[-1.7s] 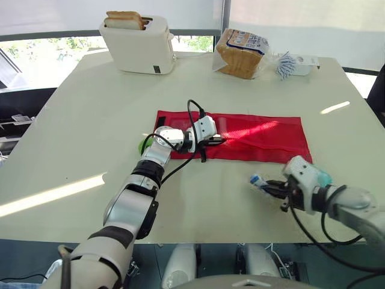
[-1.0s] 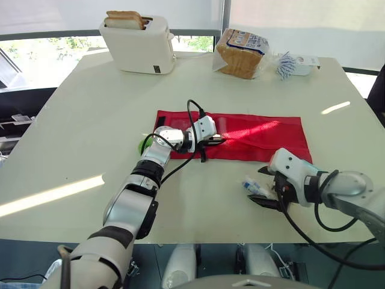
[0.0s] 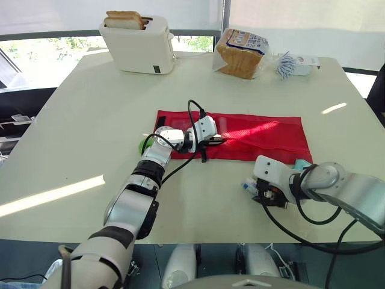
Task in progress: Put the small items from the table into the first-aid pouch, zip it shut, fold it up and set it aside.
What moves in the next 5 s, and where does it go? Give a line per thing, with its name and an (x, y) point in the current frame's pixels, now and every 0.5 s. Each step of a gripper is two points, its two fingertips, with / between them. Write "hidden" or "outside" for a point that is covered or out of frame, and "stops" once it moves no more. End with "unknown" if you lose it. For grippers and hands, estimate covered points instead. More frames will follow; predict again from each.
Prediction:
wrapped blue and white bottle: (253, 189) (238, 165) (235, 155) (234, 148) (233, 140) hidden hidden hidden hidden hidden hidden
right gripper: (253, 184)/(251, 198) (241, 165)/(239, 169) (237, 155)/(235, 157) (235, 147)/(234, 149) (233, 139)/(232, 141) (239, 126)/(236, 134) (233, 144)/(232, 146) (261, 155)/(252, 167) (329, 170)/(316, 199) (372, 189)/(361, 225) (350, 188)/(341, 225)

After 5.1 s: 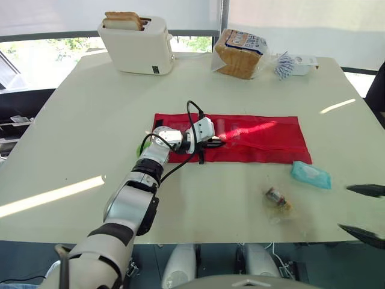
wrapped small brown bottle: (277, 199) (279, 199) (276, 196) (264, 172) (250, 156) (247, 144) (243, 141) (240, 142) (239, 143) stops
left gripper: (226, 142)/(226, 144) (228, 142)/(228, 144) (228, 142)/(229, 144) (230, 142)/(230, 144) (233, 143)/(234, 144) (235, 144)/(235, 146) (234, 145)/(234, 147) stops
right gripper: (346, 188)/(337, 225) (300, 196)/(288, 221) (284, 196)/(279, 205) (269, 175)/(267, 178) (253, 159)/(251, 162) (249, 140)/(247, 143) (244, 139)/(241, 142) (242, 140)/(239, 143) (241, 142)/(239, 145) (240, 144)/(238, 147) (242, 138)/(239, 143)

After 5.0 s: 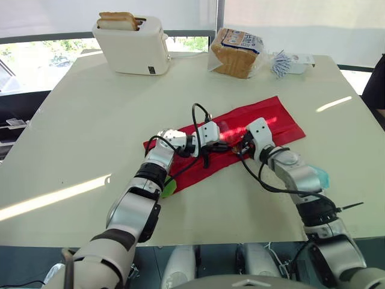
red first-aid pouch: (227, 144) (227, 144) (229, 143) (229, 143) (228, 144) (226, 144) (225, 145) (225, 145) (221, 147) (215, 143) (213, 140)
left gripper: (231, 146)/(232, 148) (232, 147)/(232, 149) (233, 147)/(233, 149) (233, 147)/(233, 149) (233, 147)/(233, 149) (233, 148)/(233, 150) (232, 148)/(233, 150) (232, 149)/(233, 151) (225, 153)/(225, 154) (212, 147)/(213, 149) (220, 134)/(220, 145)
right gripper: (242, 138)/(239, 143) (242, 160)/(240, 162) (238, 145)/(236, 148) (240, 150)/(238, 152) (241, 150)/(240, 153) (244, 146)/(242, 148) (246, 141)/(244, 144) (246, 142)/(244, 144) (260, 147)/(258, 149) (287, 158)/(285, 160) (314, 162)/(304, 172)

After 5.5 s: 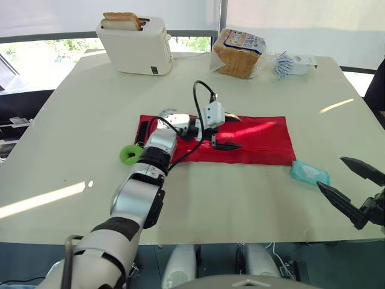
red first-aid pouch: (214, 140) (215, 140) (215, 140) (216, 140) (216, 139) (217, 139) (216, 139) (212, 141) (208, 145) (213, 148) (216, 148)
left gripper: (241, 120)/(242, 146) (249, 123)/(250, 147) (257, 126)/(258, 147) (262, 129)/(263, 147) (256, 137)/(257, 145) (260, 134)/(262, 151) (263, 138)/(264, 147) (260, 144)/(260, 146) (257, 150)/(257, 152) (262, 155)/(262, 157) (265, 154)/(265, 156)
right gripper: (339, 158)/(316, 182) (340, 161)/(316, 183) (341, 164)/(316, 184) (342, 166)/(315, 186) (338, 167)/(312, 186) (337, 167)/(311, 186) (339, 168)/(312, 186) (342, 169)/(318, 188) (347, 170)/(326, 190) (331, 169)/(320, 187) (323, 174)/(317, 183)

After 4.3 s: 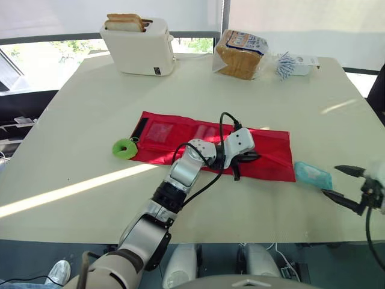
red first-aid pouch: (212, 148) (215, 148) (221, 148) (228, 148) (229, 148) (231, 151) (233, 152) (233, 152) (227, 153) (303, 173) (304, 173)
teal wipes packet: (313, 175) (312, 174) (304, 173) (290, 167) (287, 155) (285, 148) (288, 148) hidden hidden hidden hidden
left gripper: (260, 155)/(261, 157) (263, 154)/(264, 156) (271, 154)/(271, 156) (279, 155)/(279, 157) (279, 158)/(279, 160) (281, 157)/(281, 159) (281, 152)/(283, 156) (282, 149)/(286, 161) (224, 143)/(225, 170) (198, 143)/(195, 173) (199, 150)/(201, 174)
right gripper: (334, 167)/(321, 189) (326, 172)/(318, 185) (313, 176)/(307, 184) (298, 174)/(293, 180) (291, 165)/(288, 168) (285, 163)/(279, 168) (295, 168)/(280, 175) (319, 171)/(297, 172) (310, 174)/(307, 176) outside outside

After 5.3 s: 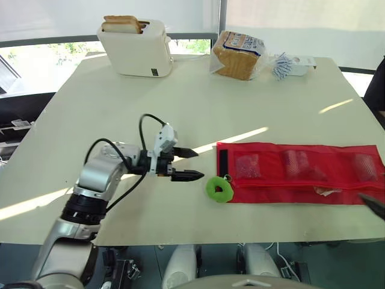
red first-aid pouch: (304, 173) (307, 175) (309, 176) (308, 174) (303, 168) (302, 166) (301, 165) (300, 164) (300, 164) (295, 161) (287, 159)
left gripper: (199, 155)/(205, 175) (216, 148)/(227, 160) (233, 156)/(240, 162) (236, 161)/(238, 162) (232, 153)/(234, 154) (231, 151)/(233, 152) (231, 149)/(233, 150) (230, 148)/(232, 149) (230, 148)/(232, 149) (225, 151)/(227, 152) (216, 154)/(218, 155)
right gripper: (383, 174)/(358, 194) (337, 161)/(319, 191) (331, 164)/(316, 195) (325, 160)/(308, 190) (280, 159)/(266, 188) (257, 164)/(248, 187) (234, 168)/(230, 186) (221, 171)/(219, 184) (222, 172)/(220, 179) (246, 168)/(243, 172) (278, 169)/(276, 171)

